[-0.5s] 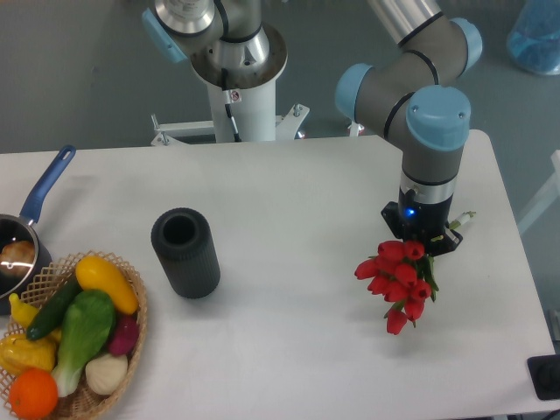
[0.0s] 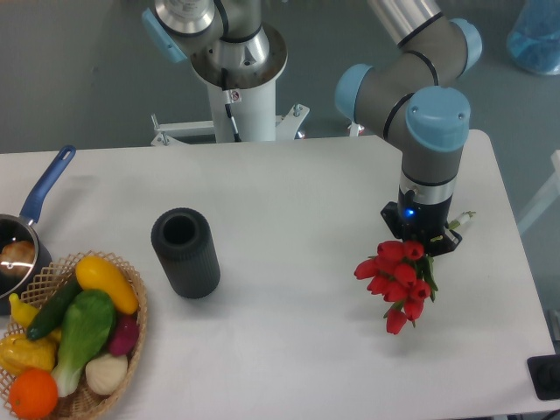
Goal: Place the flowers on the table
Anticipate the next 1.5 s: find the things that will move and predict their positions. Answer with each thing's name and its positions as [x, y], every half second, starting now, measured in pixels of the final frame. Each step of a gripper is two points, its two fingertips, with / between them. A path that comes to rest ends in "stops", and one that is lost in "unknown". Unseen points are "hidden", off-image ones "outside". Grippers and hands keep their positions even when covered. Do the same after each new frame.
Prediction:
red tulip bouquet: [405, 274] [395, 272] [382, 273] [380, 273]
black robot gripper: [414, 253]/[427, 260] [402, 251]/[415, 258] [379, 249]/[413, 271] [379, 248]/[424, 275]

